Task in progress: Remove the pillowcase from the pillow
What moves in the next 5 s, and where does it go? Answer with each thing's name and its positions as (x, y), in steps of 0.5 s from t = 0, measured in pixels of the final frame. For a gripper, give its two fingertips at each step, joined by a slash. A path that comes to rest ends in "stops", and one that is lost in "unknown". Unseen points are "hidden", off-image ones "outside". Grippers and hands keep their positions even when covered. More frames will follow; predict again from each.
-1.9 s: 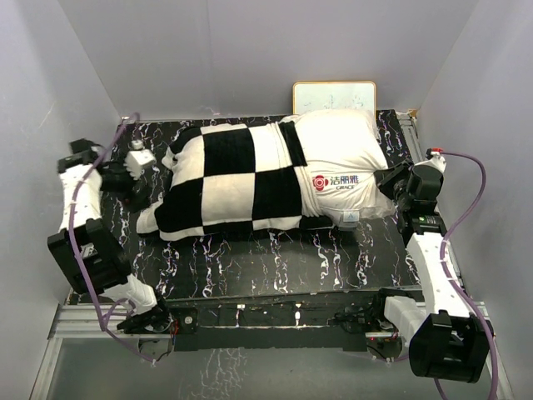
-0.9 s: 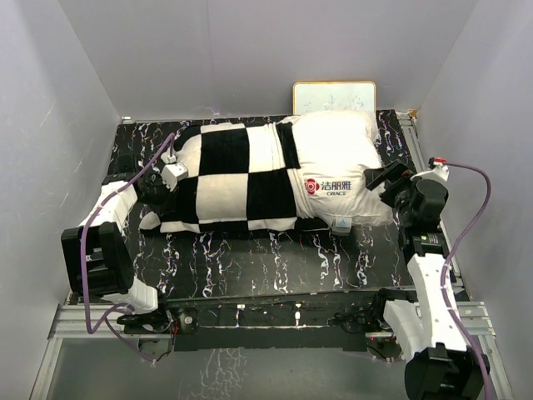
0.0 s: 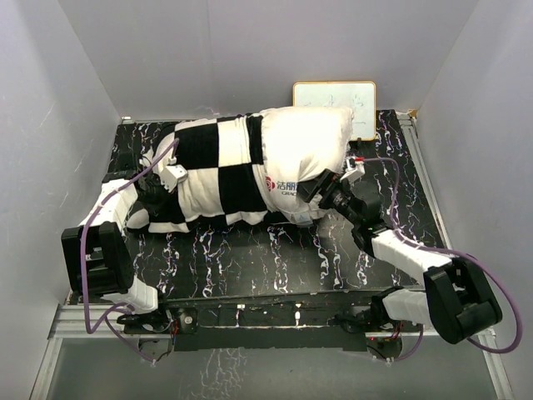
white pillow: (254, 166) (252, 165) (257, 168) (261, 168) (265, 168) (302, 166) (298, 163) (290, 158) (287, 156) stops
checkered pillowcase: (208, 173) (207, 172) (212, 173) (214, 173) (217, 172) (261, 172) (257, 168) (233, 156) (228, 152) (227, 152) (225, 146)
robot's left gripper: (168, 209)/(169, 209) (166, 207)/(167, 208) (144, 200)/(145, 201) (137, 195)/(138, 196) (126, 194)/(127, 195) (72, 186)/(73, 186) (165, 167)/(176, 193) (295, 199)/(275, 227) (303, 207)/(281, 223) (291, 203)/(289, 205) (259, 197)/(258, 198)
robot's right gripper: (291, 184)/(307, 189) (304, 179)/(307, 179) (330, 182)/(333, 182) (336, 185)/(339, 185) (343, 185)/(346, 186) (392, 169)/(394, 171) (376, 170)/(379, 172) (349, 170)/(352, 172) (344, 172)/(346, 173) stops

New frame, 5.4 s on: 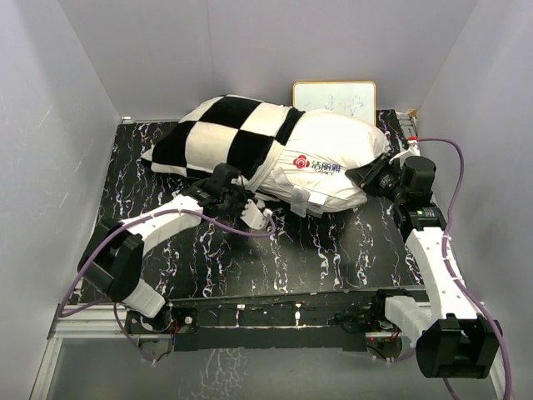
white pillow: (281, 153) (278, 149) (287, 154) (289, 157) (289, 157) (287, 157) (286, 157) (278, 157) (279, 159) (282, 157) (286, 163)
checkered pillowcase: (224, 141) (219, 137) (231, 148) (231, 150) (229, 150) (227, 150) (226, 151) (220, 158) (216, 163) (217, 162) (220, 171)
robot's left gripper: (242, 193)/(241, 194) (220, 180)/(219, 181) (186, 178)/(190, 206) (175, 174)/(188, 195) (163, 170)/(182, 184) (174, 170)/(188, 181) (179, 181)/(180, 182) (155, 195)/(156, 196) (136, 196)/(137, 196) (127, 193)/(137, 199) (179, 110)/(197, 124)
robot's right gripper: (350, 171)/(352, 172) (349, 158)/(351, 160) (359, 158)/(361, 160) (360, 170)/(362, 172) (359, 171)/(361, 172) (354, 171)/(357, 171) (354, 171)/(357, 172) (356, 167)/(358, 169) (365, 170)/(367, 172) (378, 154)/(380, 156) (406, 129)/(428, 148)

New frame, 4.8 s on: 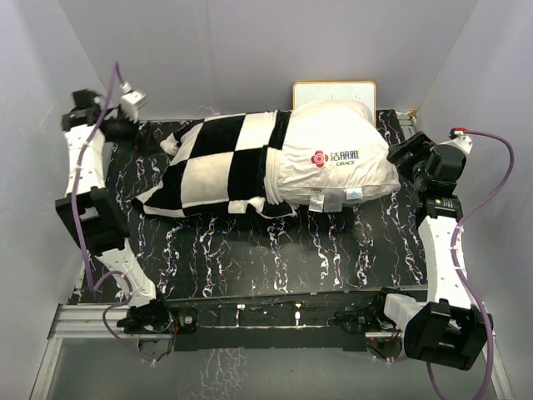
white pillow: (287, 159) (284, 171) (280, 183) (277, 191) (268, 192) (265, 193) (264, 192) (263, 190) (266, 189) (272, 193) (244, 188)
checkered pillowcase: (221, 167) (219, 180) (218, 194) (218, 203) (219, 205) (217, 207) (214, 207) (213, 206) (215, 206) (217, 206) (192, 204)
robot's left gripper: (146, 138)/(164, 150) (229, 124)/(242, 137) (237, 182)/(238, 188) (239, 192)/(240, 194) (197, 163)/(210, 179) (145, 168)/(161, 182) (142, 169)/(152, 190) (146, 178)/(153, 201) (151, 185)/(152, 186) (138, 178)/(139, 179) (111, 175)/(111, 176)
robot's right gripper: (392, 146)/(411, 161) (400, 94)/(426, 112) (342, 107)/(370, 118) (324, 118)/(353, 126) (320, 129)/(323, 130) (319, 132)/(321, 132) (315, 124)/(317, 123) (307, 122)/(309, 120) (312, 121)/(314, 119) (343, 134)/(346, 133) (420, 139)/(422, 140)

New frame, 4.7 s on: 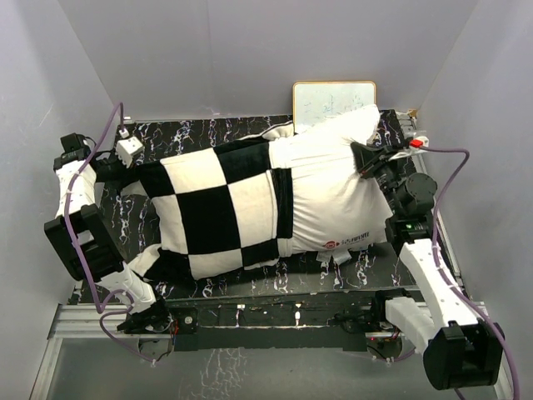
white pillow: (276, 196) (222, 182) (270, 170) (279, 186) (276, 191) (266, 200) (260, 200) (256, 194) (262, 180) (274, 176) (284, 178)
checkered pillowcase: (218, 206) (174, 203) (226, 165) (238, 181) (233, 186) (222, 193) (215, 193) (210, 188) (220, 168) (227, 167) (228, 168)
robot's left gripper: (137, 177)/(137, 178) (111, 167)/(111, 167) (181, 80)/(182, 81) (190, 127)/(191, 128) (189, 141)/(189, 142) (187, 147)/(188, 148) (185, 146)/(185, 147) (170, 135)/(171, 136) (122, 121)/(123, 122) (114, 127)/(115, 128) (103, 131)/(104, 132)
robot's right gripper: (356, 141)/(359, 140) (404, 133)/(421, 140) (377, 102)/(405, 111) (393, 134)/(420, 152) (355, 142)/(373, 153) (323, 174)/(334, 168) (296, 186)/(310, 174) (318, 162)/(323, 160) (343, 148)/(349, 148) (371, 146)/(376, 147) (376, 148)/(381, 150)

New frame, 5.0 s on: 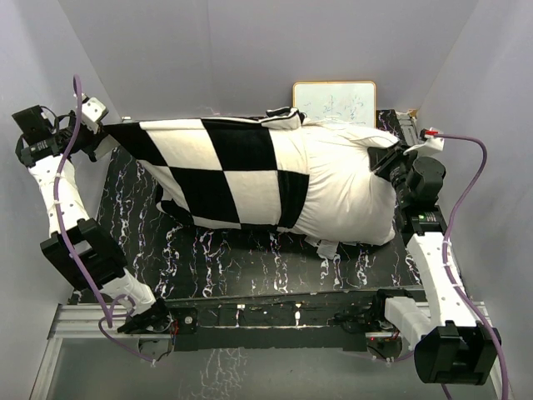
white pillow: (284, 178) (283, 177) (302, 172) (325, 165) (307, 162) (289, 157) (275, 167) (272, 177) (273, 181) (267, 180) (264, 178)
checkered pillowcase: (228, 168) (224, 166) (251, 149) (285, 127) (269, 127) (249, 127) (228, 146) (219, 163) (218, 169) (212, 169) (209, 168)
robot's left gripper: (103, 131)/(104, 132) (98, 131)/(100, 132) (103, 142)/(124, 161) (178, 165)/(188, 189) (189, 147)/(200, 168) (189, 151)/(197, 168) (171, 195)/(172, 196) (170, 208)/(171, 209) (170, 214)/(171, 214) (170, 210)/(171, 211) (178, 208)/(179, 209)
robot's right gripper: (376, 149)/(381, 150) (378, 147)/(383, 149) (414, 153)/(419, 156) (394, 152)/(400, 154) (368, 143)/(374, 143) (336, 134)/(341, 133) (323, 141)/(348, 138) (352, 150)/(384, 157) (347, 165)/(374, 173) (327, 183)/(346, 188) (290, 183)/(310, 185)

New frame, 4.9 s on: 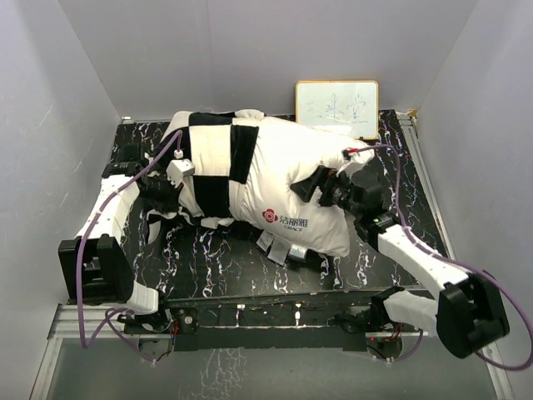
white pillow: (262, 179) (274, 174) (281, 171) (295, 169) (305, 169) (307, 170) (305, 171) (302, 170) (292, 169) (292, 168) (298, 164)
checkered pillowcase: (207, 168) (223, 163) (232, 158) (242, 156) (252, 155) (255, 155) (254, 156) (249, 155) (236, 153) (232, 148) (230, 140)
robot's left gripper: (180, 209)/(181, 209) (169, 203)/(170, 204) (152, 186)/(153, 187) (65, 166)/(67, 167) (162, 180)/(175, 202) (174, 171)/(189, 192) (185, 179)/(196, 199) (192, 190)/(193, 191) (152, 171)/(153, 171) (134, 163)/(135, 164) (121, 140)/(122, 140)
robot's right gripper: (291, 186)/(311, 188) (331, 170)/(334, 171) (355, 173)/(357, 175) (380, 167)/(383, 169) (375, 166)/(378, 168) (373, 166)/(375, 167) (371, 165)/(373, 166) (369, 163)/(371, 165) (362, 164)/(364, 166) (361, 167)/(363, 169) (371, 160)/(373, 162)

